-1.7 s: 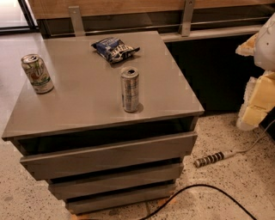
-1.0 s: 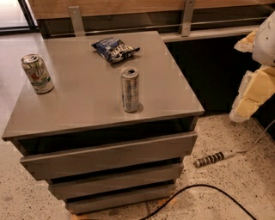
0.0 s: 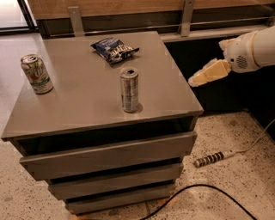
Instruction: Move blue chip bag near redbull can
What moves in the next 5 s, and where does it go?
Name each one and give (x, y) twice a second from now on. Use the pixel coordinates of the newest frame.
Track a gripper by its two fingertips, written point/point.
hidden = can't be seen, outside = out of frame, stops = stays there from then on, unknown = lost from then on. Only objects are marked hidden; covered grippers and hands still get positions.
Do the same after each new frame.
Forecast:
robot gripper: (190, 83)/(220, 43) (183, 79)/(212, 43) (173, 75)/(204, 42) (164, 71)/(195, 41) (154, 67)/(185, 39) (146, 66)/(174, 38) (138, 64)/(162, 37) (131, 61)/(156, 34) (127, 61)/(150, 33) (124, 60)/(144, 35) (125, 54)/(134, 40)

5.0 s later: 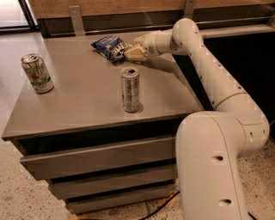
blue chip bag: (113, 49) (112, 47) (115, 47) (123, 47) (137, 48) (144, 56) (146, 63) (149, 67) (153, 72) (154, 74) (155, 75)
robot gripper: (125, 54)/(134, 40) (127, 50)/(129, 45) (131, 48)/(130, 46) (138, 47)/(137, 44) (150, 44)/(149, 42) (156, 52)/(155, 49) (157, 61)/(156, 58) (160, 66)/(159, 63) (162, 75)/(161, 71) (163, 79)/(162, 75) (164, 81)/(163, 77)

